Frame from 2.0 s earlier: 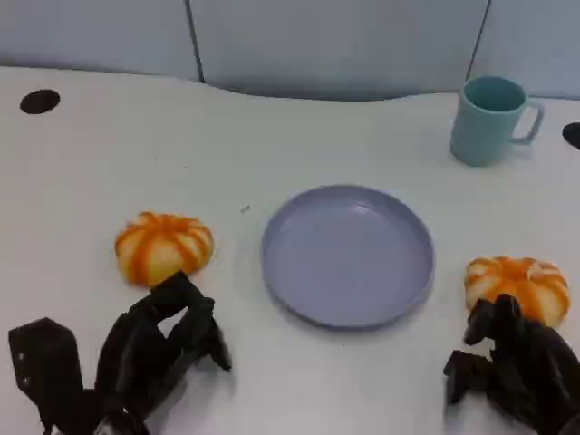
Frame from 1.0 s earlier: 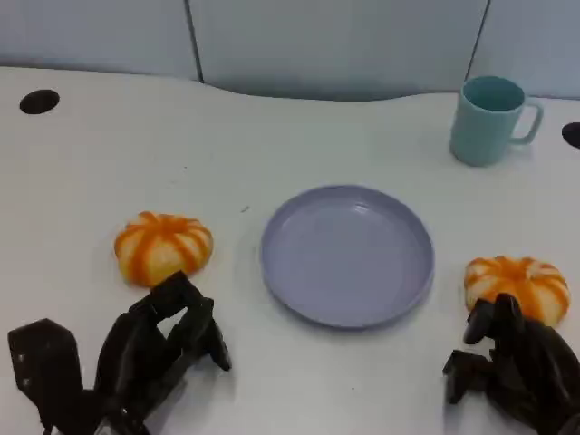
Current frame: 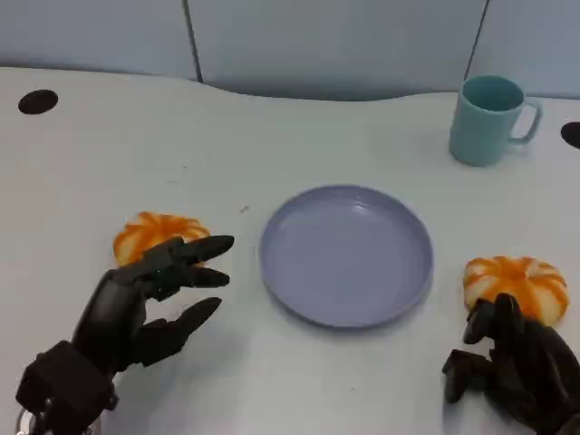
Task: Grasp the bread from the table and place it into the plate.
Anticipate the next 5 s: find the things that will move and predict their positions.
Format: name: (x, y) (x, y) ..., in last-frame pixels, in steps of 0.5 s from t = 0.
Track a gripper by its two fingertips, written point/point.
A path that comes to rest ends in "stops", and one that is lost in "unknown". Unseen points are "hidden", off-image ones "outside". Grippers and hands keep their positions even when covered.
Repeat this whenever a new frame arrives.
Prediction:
orange-striped round bread: (164, 249) (164, 249) (164, 249) (164, 249) (164, 249) (164, 249) (164, 249) (164, 249) (163, 248) (165, 242) (184, 221)
left gripper: (219, 300)/(232, 240) (193, 303)/(215, 224) (167, 305)/(198, 209) (141, 308)/(181, 193) (145, 298)/(186, 204) (150, 288)/(191, 215) (158, 283)/(188, 220) (161, 285)/(185, 236) (168, 284)/(178, 234) (177, 279)/(176, 228) (197, 256)/(193, 206)
right gripper: (450, 401)/(468, 342) (446, 402)/(464, 342) (443, 403)/(460, 343) (439, 404)/(456, 343) (440, 406)/(456, 345) (440, 409)/(456, 347) (443, 418)/(459, 355) (448, 424)/(464, 361) stops

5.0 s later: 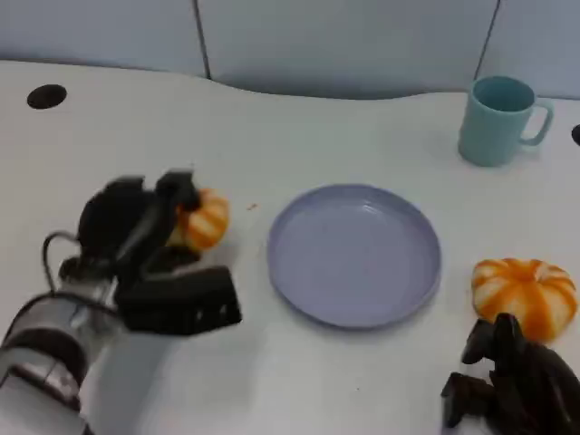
orange-striped round bread: (184, 221) (295, 170) (324, 169) (328, 194) (331, 219) (332, 233) (327, 254) (324, 264) stops
left gripper: (197, 256)/(193, 206) (295, 212)/(305, 158) (318, 210)/(334, 156) (318, 232)/(339, 182) (319, 253)/(344, 208) (319, 262)/(347, 222) (315, 257)/(366, 198) (315, 242)/(378, 167) (312, 229)/(343, 143) (297, 232)/(295, 149) (266, 256)/(241, 198)
right gripper: (449, 426)/(467, 362) (444, 425)/(460, 362) (441, 423)/(458, 360) (437, 423)/(453, 360) (432, 423)/(449, 360) (431, 423)/(447, 360) (430, 423)/(447, 360) (430, 423)/(447, 360) (434, 421)/(449, 357) (435, 418)/(450, 354) (433, 416)/(449, 353)

